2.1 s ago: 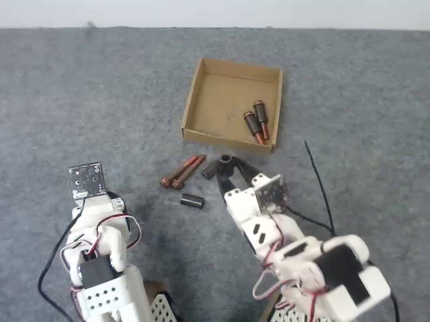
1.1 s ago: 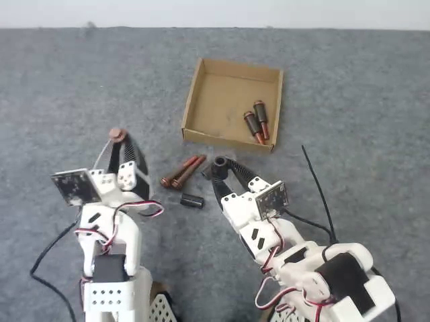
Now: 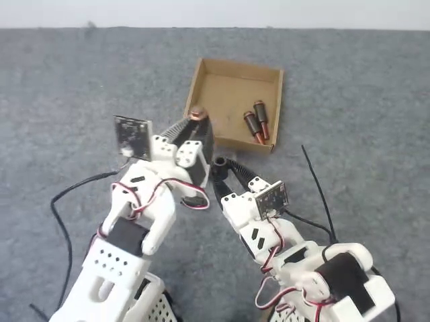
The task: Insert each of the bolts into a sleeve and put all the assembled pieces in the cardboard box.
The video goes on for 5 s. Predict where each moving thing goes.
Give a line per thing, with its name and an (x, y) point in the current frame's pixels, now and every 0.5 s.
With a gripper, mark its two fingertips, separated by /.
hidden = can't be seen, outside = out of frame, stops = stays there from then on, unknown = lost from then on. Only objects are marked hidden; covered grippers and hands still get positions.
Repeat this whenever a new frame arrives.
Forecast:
copper bolt: (198, 125) (207, 137) (211, 146) (214, 156) (217, 165) (224, 169) (224, 168) (222, 168) (222, 169) (224, 170) (234, 168)
black sleeve: (220, 168) hidden hidden hidden hidden (225, 168) (224, 168) (222, 168) (222, 168) (224, 169) (233, 166)
left gripper: (190, 118)/(206, 119) (200, 129)/(214, 130) (204, 139)/(218, 140) (208, 148)/(221, 150) (207, 156)/(225, 159) (204, 158)/(235, 166) (203, 156)/(235, 164) (198, 151)/(233, 157) (146, 143)/(153, 143) (117, 167)/(124, 166) (107, 186)/(114, 185)
right gripper: (214, 169)/(228, 162) (214, 169)/(227, 162) (213, 170)/(227, 162) (213, 170)/(226, 163) (213, 171)/(227, 164) (219, 169)/(232, 161) (218, 168)/(232, 161) (216, 168)/(230, 161) (216, 168)/(230, 161) (217, 169)/(231, 162) (225, 164)/(239, 158)

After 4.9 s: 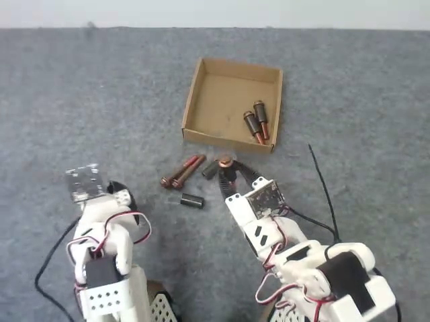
copper bolt: (229, 173) (248, 155) (251, 123) (246, 114) hidden (241, 123) (241, 123) hidden (241, 123) stops
black sleeve: (228, 171) (247, 152) (249, 119) hidden hidden hidden hidden hidden (240, 119) stops
left gripper: (105, 184)/(112, 182) (113, 193)/(120, 192) stops
right gripper: (220, 169)/(234, 163) (239, 150)/(253, 146) (242, 121)/(255, 116) (238, 115)/(251, 109) (235, 120)/(248, 114) (234, 120)/(252, 113) (235, 127)/(253, 120) (220, 153)/(236, 144) (204, 181)/(215, 166) (208, 184)/(213, 166) (210, 185)/(212, 165)

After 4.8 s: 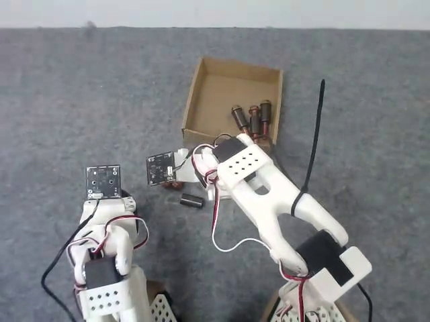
left gripper: (113, 193)/(120, 192) (113, 193)/(120, 192) (113, 193)/(120, 192) (113, 193)/(120, 192) (113, 193)/(121, 192) (114, 193)/(121, 193) (114, 193)/(122, 193) (114, 193)/(122, 193) (116, 178)/(124, 178) (123, 160)/(130, 159) (141, 156)/(150, 156)
right gripper: (210, 187)/(212, 166) (208, 184)/(211, 164) (212, 179)/(211, 162) (214, 177)/(211, 162) (217, 172)/(216, 158) (221, 167)/(222, 153) (240, 158)/(246, 147) (278, 176)/(290, 171) (294, 195)/(307, 191) stops

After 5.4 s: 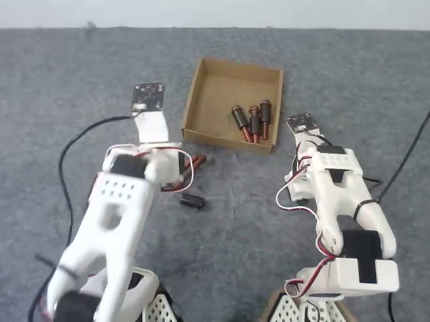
copper bolt: (179, 171) (179, 170) (175, 167) (172, 163) (172, 162) (169, 160) (167, 155) (168, 148) (169, 143) (168, 145) (164, 148)
left gripper: (160, 159)/(170, 159) (172, 175)/(186, 175) (161, 174)/(178, 173) (151, 169)/(169, 166) (149, 167)/(165, 164) (150, 163)/(166, 160) (149, 156)/(167, 152) (147, 150)/(165, 143) (145, 145)/(163, 136) (146, 149)/(164, 138) (147, 147)/(162, 139)

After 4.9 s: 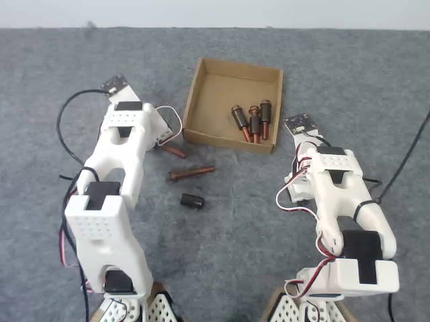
black sleeve: (302, 196) (302, 196) (302, 196) (302, 196) (302, 190) (293, 176) (273, 150) (252, 124) (233, 122) (218, 154) (211, 171)
copper bolt: (165, 147) (157, 154) (152, 163) (128, 174) (127, 180) stops
left gripper: (147, 148)/(162, 139) (148, 146)/(161, 142) (144, 155)/(157, 152) (120, 166)/(132, 162) (118, 172)/(131, 168) stops
right gripper: (296, 198)/(308, 193) (296, 198)/(308, 193) (296, 198)/(308, 193) (296, 198)/(308, 193) (296, 191)/(308, 186) (287, 177)/(300, 172) (266, 151)/(280, 146) (245, 125)/(259, 120) (226, 123)/(240, 117) (210, 156)/(225, 149) (204, 173)/(219, 166)

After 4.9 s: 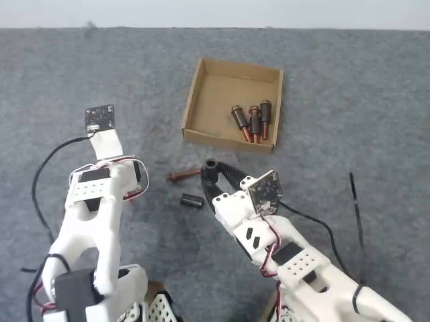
black sleeve: (211, 170) (212, 178) (212, 183) (211, 184) (211, 184) (211, 184) (212, 183) (214, 182) hidden (219, 179) (220, 178)
copper bolt: (126, 181) (127, 180) (148, 154) (182, 124) (200, 121) (203, 133) (206, 145) (208, 147) (212, 149) (214, 150) (210, 150)
left gripper: (118, 174)/(131, 171) (119, 173)/(132, 170) (140, 147)/(153, 145) (174, 115)/(187, 115) (193, 112)/(206, 112) (195, 125)/(209, 125) (198, 138)/(212, 138) (201, 140)/(215, 141) (206, 142)/(220, 143) (208, 143)/(222, 144) (202, 143)/(216, 144)
right gripper: (204, 171)/(219, 164) (205, 180)/(220, 172) (205, 185)/(219, 176) (204, 187)/(218, 178) (204, 187)/(218, 178) (204, 186)/(218, 177) (204, 186)/(218, 176) (207, 184)/(221, 175) (208, 183)/(223, 175) (212, 181)/(226, 172) (213, 180)/(226, 170)

